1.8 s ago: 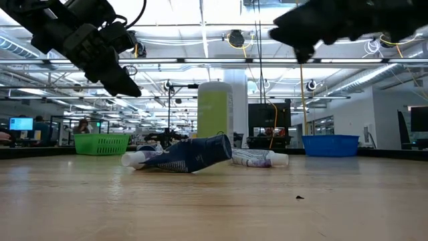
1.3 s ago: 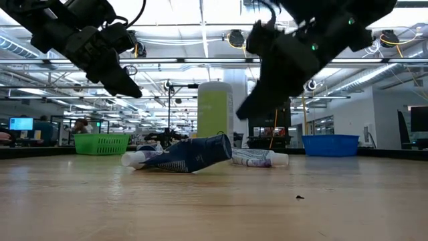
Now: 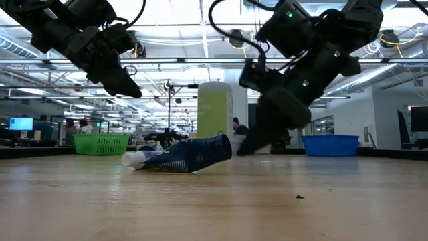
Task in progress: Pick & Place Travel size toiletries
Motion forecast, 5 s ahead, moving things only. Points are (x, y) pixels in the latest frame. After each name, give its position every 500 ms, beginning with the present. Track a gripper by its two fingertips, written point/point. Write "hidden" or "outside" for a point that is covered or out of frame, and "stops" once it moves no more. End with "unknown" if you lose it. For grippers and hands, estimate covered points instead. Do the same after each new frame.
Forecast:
white and purple tube: (246, 145) (209, 95) (198, 71) (199, 60) (199, 58) (199, 59) (188, 58) (149, 58) (112, 60) (106, 65) (91, 62)
robot's left gripper: (144, 95)/(141, 91) (163, 64)/(160, 58) (172, 57)/(165, 49) (195, 60)/(189, 59) (199, 50)/(193, 48) (197, 47)/(195, 47) (190, 48)/(190, 48) (148, 35)/(148, 34) (112, 46)/(112, 46) (108, 52)/(108, 52) (103, 56)/(103, 56)
robot's right gripper: (240, 139)/(240, 139) (208, 92)/(208, 94) (201, 68)/(201, 71) (201, 57)/(200, 60) (201, 57)/(200, 61) (201, 57)/(200, 61) (205, 49)/(200, 67) (236, 55)/(234, 68) (289, 66)/(287, 74) (314, 48)/(309, 57) (327, 52)/(322, 61)

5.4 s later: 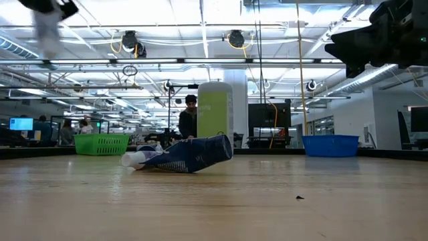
dark blue tube: (148, 155) (148, 155) (148, 155) (148, 155) (148, 155) (148, 155) (148, 155) (148, 155) (147, 155) (139, 155) (129, 155)
robot's left gripper: (59, 18)/(59, 18) outside outside outside outside outside (160, 76)/(163, 75) (161, 134)/(172, 133) (152, 151)/(170, 151) (152, 160)/(166, 162) (159, 161)/(164, 162)
robot's right gripper: (330, 50)/(325, 58) (330, 50)/(325, 57) (327, 53)/(324, 60) (327, 53)/(324, 60) (327, 53)/(324, 60) (327, 53)/(324, 60) (327, 57)/(324, 64) (327, 61)/(324, 68) stops

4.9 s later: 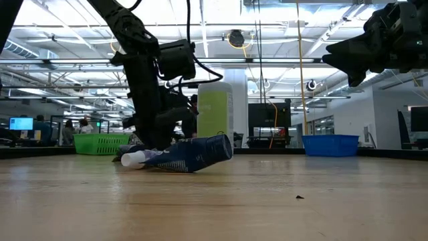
white tube with red cap: (156, 156) (131, 114) (105, 73) (30, 44) hidden hidden hidden hidden hidden hidden hidden
dark blue tube: (132, 155) (118, 155) (103, 155) (97, 155) stops
robot's left gripper: (156, 161)/(162, 162) (167, 137)/(168, 137) (151, 76)/(151, 75) (43, 55)/(43, 55) outside outside outside outside outside (91, 114)/(90, 109) (146, 150)/(149, 151)

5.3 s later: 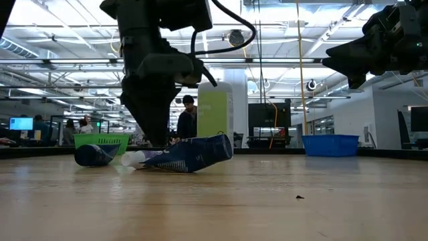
white and purple tube: (150, 159) (149, 159) (149, 159) (146, 158) (148, 157) (153, 156) (128, 111) hidden hidden hidden hidden
robot's left gripper: (158, 144)/(163, 144) (160, 150)/(167, 150) (147, 151)/(162, 154) (143, 155)/(154, 159) (146, 156)/(153, 159) (155, 156)/(155, 156) (137, 116)/(137, 116) outside outside outside outside

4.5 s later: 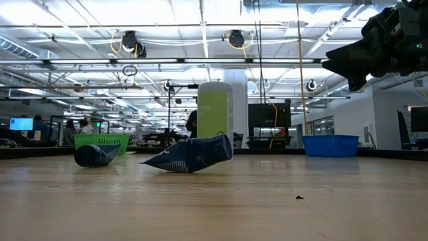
dark blue tube: (97, 155) (97, 155) (97, 155) (97, 155) (97, 155) (97, 155) (107, 155) (124, 153) (169, 114) (227, 39) (234, 16)
robot's left gripper: outside outside outside (32, 64)/(34, 59) (86, 118)/(105, 115) (87, 148)/(112, 143) (94, 173)/(118, 170) (105, 170)/(113, 170) (159, 139)/(161, 138) (240, 34)/(239, 29) (239, 17)/(235, 9)
robot's right gripper: (328, 66)/(325, 74) (328, 66)/(325, 74) (328, 67)/(325, 74) (328, 67)/(325, 74) (328, 67)/(325, 74) (328, 67)/(325, 75) (328, 70)/(325, 77) (328, 72)/(325, 79) (326, 77)/(324, 83) (319, 58)/(317, 68) (289, 37)/(287, 53)

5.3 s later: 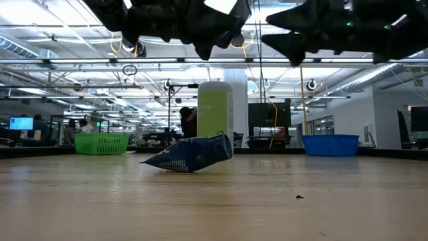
dark blue tube: (233, 23) (231, 34) (231, 42) (234, 43) (243, 46) (277, 62) (305, 92) (316, 112) (327, 131) hidden hidden
robot's left gripper: (239, 29)/(236, 23) (237, 40)/(235, 34) (236, 47)/(234, 42) (236, 45)/(235, 40) (233, 41)/(232, 21) (210, 55)/(212, 38) (205, 75)/(209, 59) (206, 86)/(210, 73) (205, 87)/(210, 74) (204, 89)/(208, 76) (182, 101)/(169, 92)
robot's right gripper: (264, 19)/(261, 37) (232, 12)/(230, 33) (229, 27)/(228, 36) (229, 29)/(228, 36) (239, 33)/(239, 38) (272, 54)/(273, 57) (307, 92)/(311, 92) (324, 113)/(328, 112) (325, 118)/(335, 116) (292, 82)/(299, 89) (283, 58)/(285, 70)

